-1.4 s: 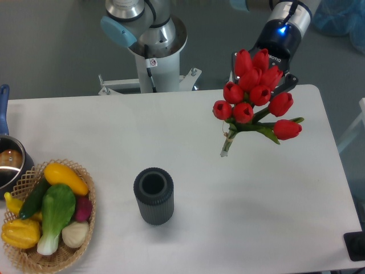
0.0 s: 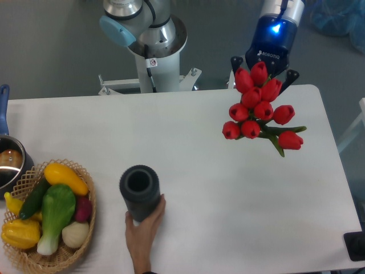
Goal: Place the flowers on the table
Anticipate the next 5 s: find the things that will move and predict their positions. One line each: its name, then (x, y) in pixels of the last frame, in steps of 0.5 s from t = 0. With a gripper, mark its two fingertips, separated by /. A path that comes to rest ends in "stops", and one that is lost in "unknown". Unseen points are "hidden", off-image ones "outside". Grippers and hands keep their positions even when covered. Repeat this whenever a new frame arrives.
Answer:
red tulip bouquet: (262, 108) (263, 125) (263, 142) (254, 155) (244, 160) (236, 163) stops
gripper: (257, 115)/(244, 111) (273, 113)/(261, 113) (277, 130)/(267, 129) (257, 146)/(247, 144) (248, 153)/(238, 150) (240, 159)/(231, 156) (241, 161)/(225, 156) (261, 156)/(231, 148) (309, 134)/(270, 132) (309, 120)/(265, 118) (296, 116)/(252, 113)

